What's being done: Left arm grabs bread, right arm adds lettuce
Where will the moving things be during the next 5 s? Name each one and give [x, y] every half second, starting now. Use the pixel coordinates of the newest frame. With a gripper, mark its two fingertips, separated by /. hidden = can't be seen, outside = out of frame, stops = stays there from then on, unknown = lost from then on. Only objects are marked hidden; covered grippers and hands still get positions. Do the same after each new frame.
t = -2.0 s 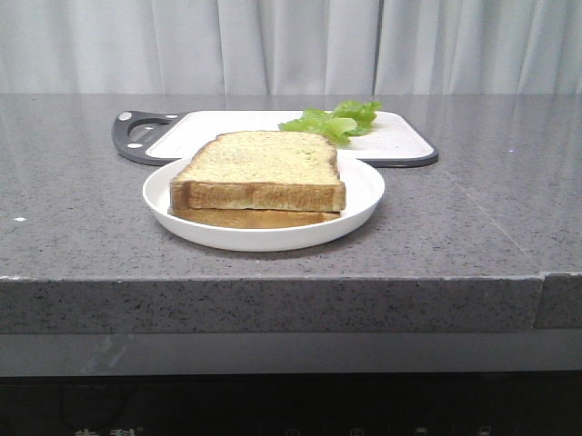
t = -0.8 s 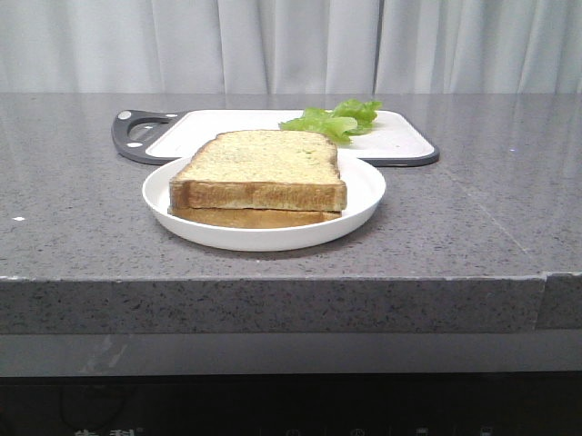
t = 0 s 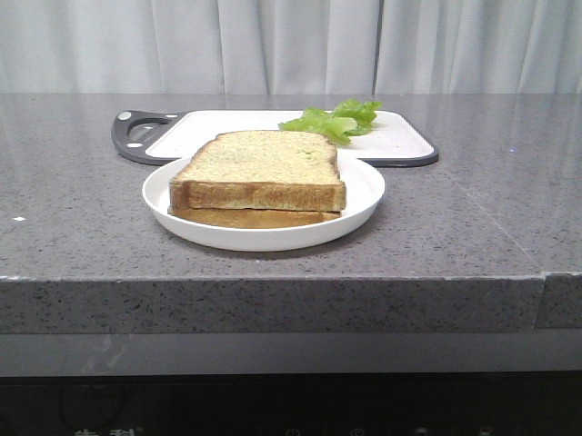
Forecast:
top bread slice: [260, 169] [260, 169] [260, 169] [260, 169] [263, 169] [269, 170] [275, 171] [275, 170] [198, 104] [86, 68] [80, 61]
robot's left gripper: outside outside outside [20, 52]/[57, 16] [196, 122]/[230, 94] [196, 156]/[230, 131] [205, 174]/[223, 161] [214, 165]/[218, 163] [144, 59]/[147, 56] outside outside
robot's right gripper: outside outside outside outside outside outside outside outside outside outside [486, 5]/[528, 28]

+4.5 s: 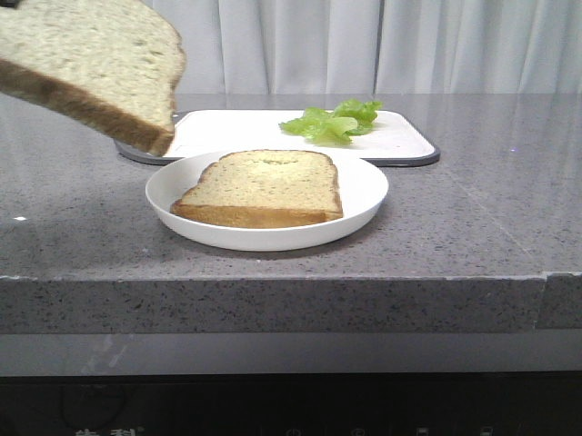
top bread slice: [85, 67] [80, 61] [76, 54] [73, 49] [73, 49] [73, 49] [73, 49] [73, 49] [73, 49] [80, 45] [99, 33]
green lettuce leaf: [332, 123] [332, 123] [332, 123] [332, 123] [321, 108] [317, 65] [294, 58] [261, 111] [270, 152] [279, 164] [279, 164]
robot's right gripper: outside [484, 6]/[527, 28] [387, 69]/[416, 87] [351, 101]/[375, 120] [350, 104]/[353, 108] [351, 27]/[354, 31] [347, 4]/[349, 11] [295, 91]/[298, 97] [303, 100]/[326, 134] [440, 8]/[474, 36] outside

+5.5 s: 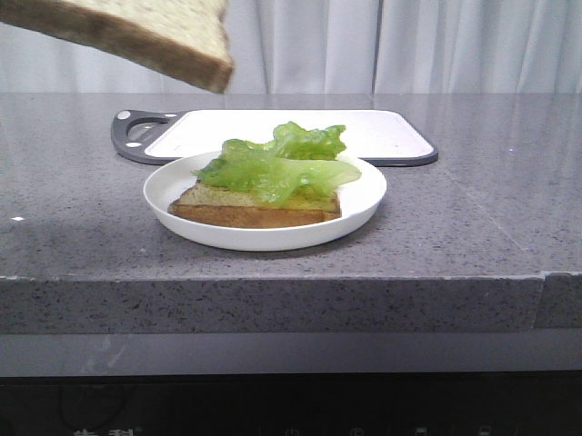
top bread slice: [118, 22] [248, 71] [253, 99] [258, 126] [262, 148] stops
robot's left gripper: outside [180, 25]/[181, 21] [203, 111]/[207, 104] [163, 111]/[188, 68] outside outside stops

